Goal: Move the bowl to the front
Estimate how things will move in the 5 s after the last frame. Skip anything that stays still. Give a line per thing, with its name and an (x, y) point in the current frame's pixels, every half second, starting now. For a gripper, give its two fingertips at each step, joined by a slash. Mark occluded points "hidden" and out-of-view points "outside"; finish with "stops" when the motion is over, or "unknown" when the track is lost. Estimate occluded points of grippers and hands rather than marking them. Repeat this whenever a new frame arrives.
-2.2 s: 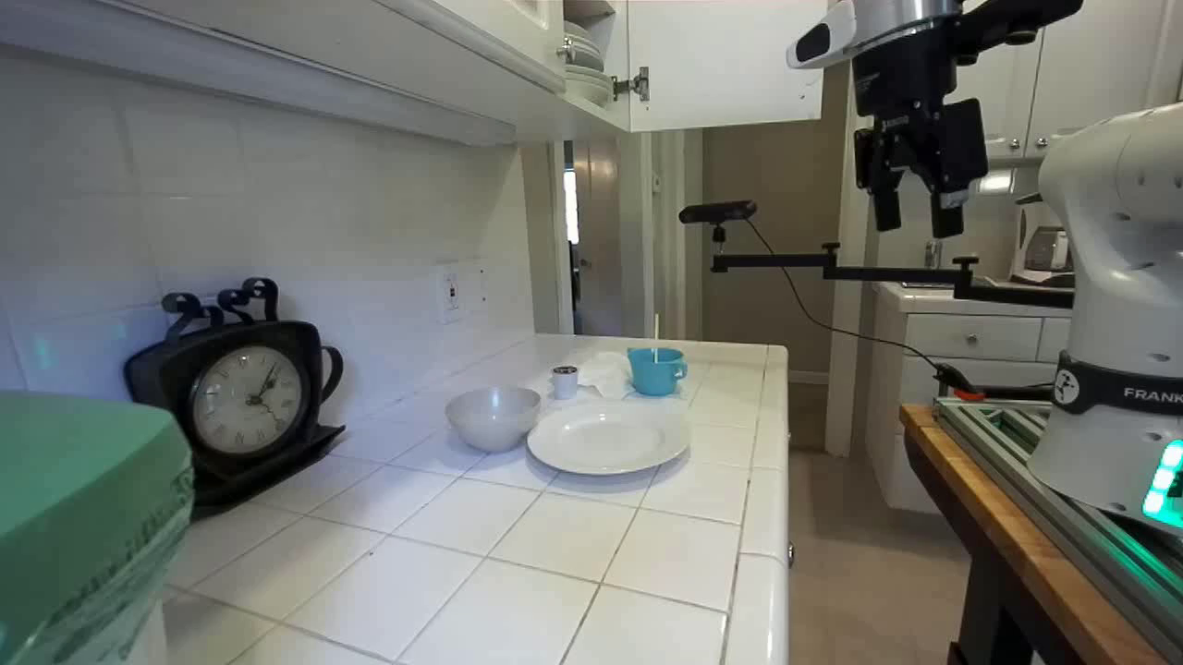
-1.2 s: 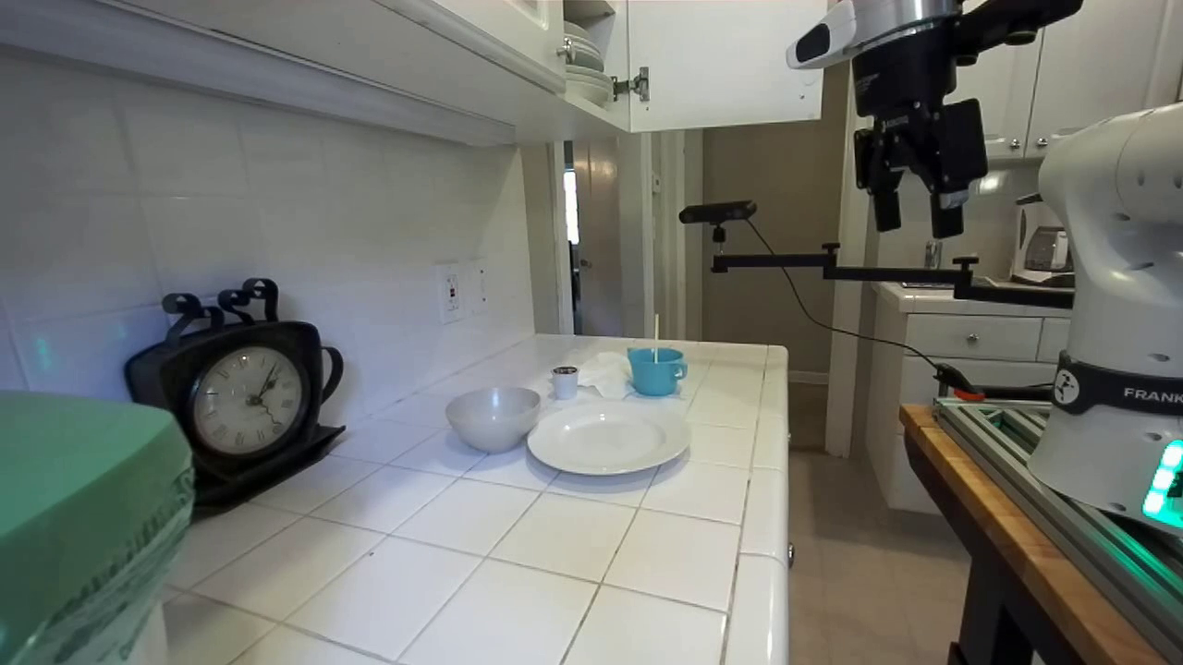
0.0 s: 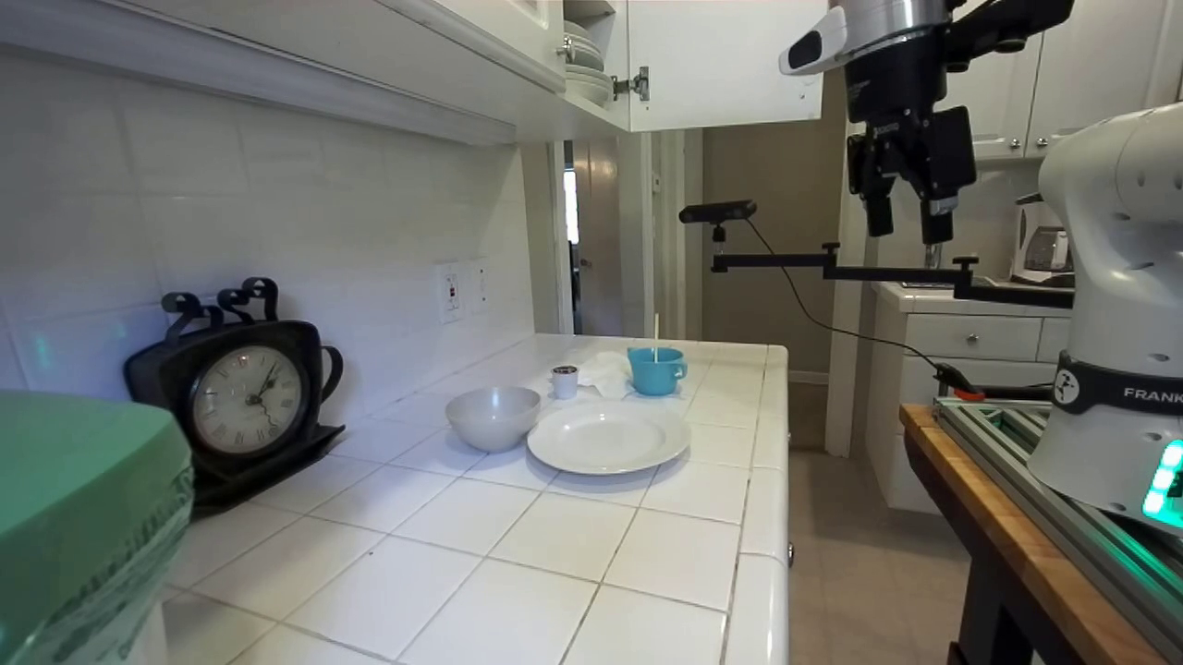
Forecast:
gripper: (879, 234)/(931, 241) (818, 271)/(862, 285) (740, 319)/(779, 342) (641, 347)/(665, 377) (551, 376)/(556, 411) (518, 382)/(516, 418) (518, 382)/(516, 418) (520, 374)/(515, 408) (509, 396)/(501, 432) (491, 410)/(483, 438) (487, 406)/(477, 432)

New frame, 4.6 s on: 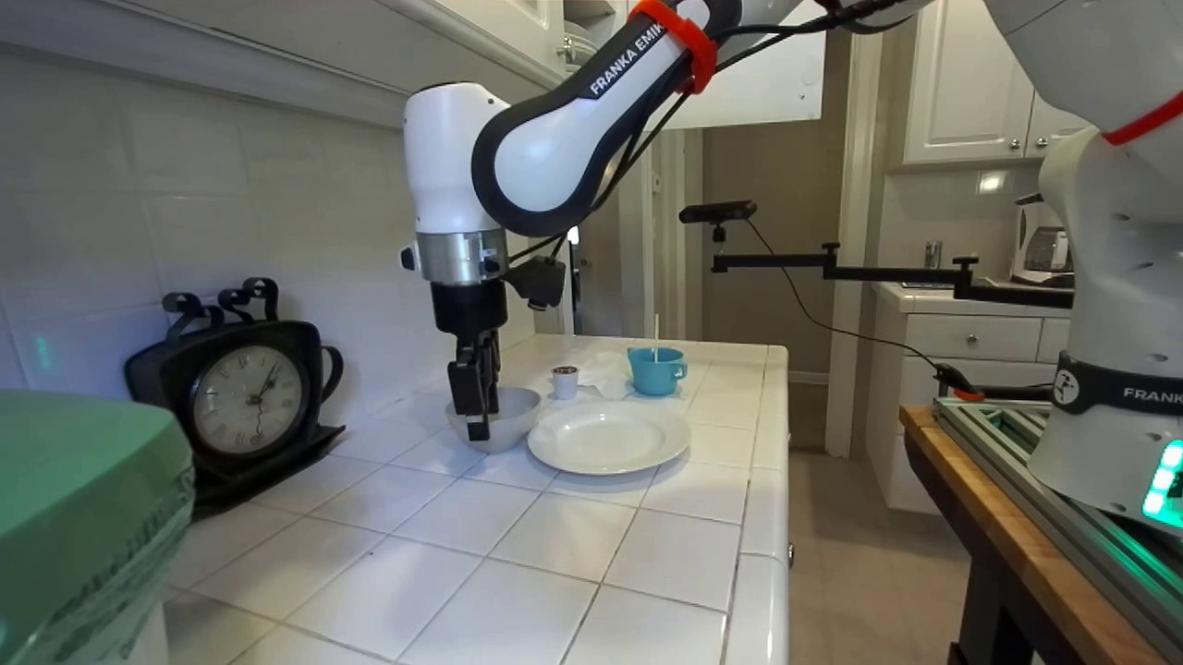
light gray bowl: (494, 417) (494, 417) (494, 417) (494, 417) (488, 419) (476, 427) (467, 421) (484, 409) (493, 421) (494, 439) (482, 456)
gripper: (489, 411)/(482, 436) (486, 406)/(477, 432) (487, 416)/(480, 436) (486, 423)/(482, 434) (480, 421)/(479, 424) (470, 424)/(469, 427) (462, 414)/(461, 418) (489, 407)/(490, 410) (512, 405)/(514, 409) (520, 433)/(524, 437) (521, 450)/(526, 454)

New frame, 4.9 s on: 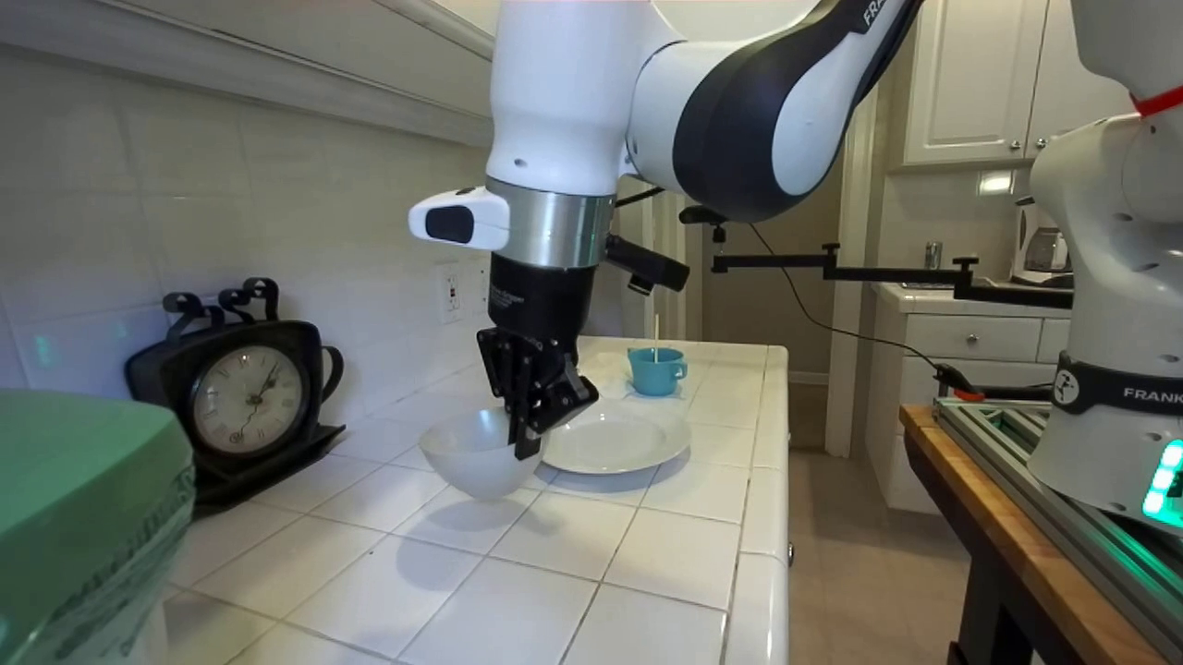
light gray bowl: (482, 453) (476, 479) (469, 505) (459, 530) (451, 538) stops
gripper: (520, 446)/(524, 450) (526, 472)/(532, 476) (525, 489)/(532, 493) (525, 521)/(532, 524) (514, 526)/(522, 530) (513, 538)/(521, 541) (488, 526)/(533, 547) (454, 453)/(547, 499) (480, 315)/(546, 348) (567, 274)/(619, 288) (618, 237)/(667, 227)

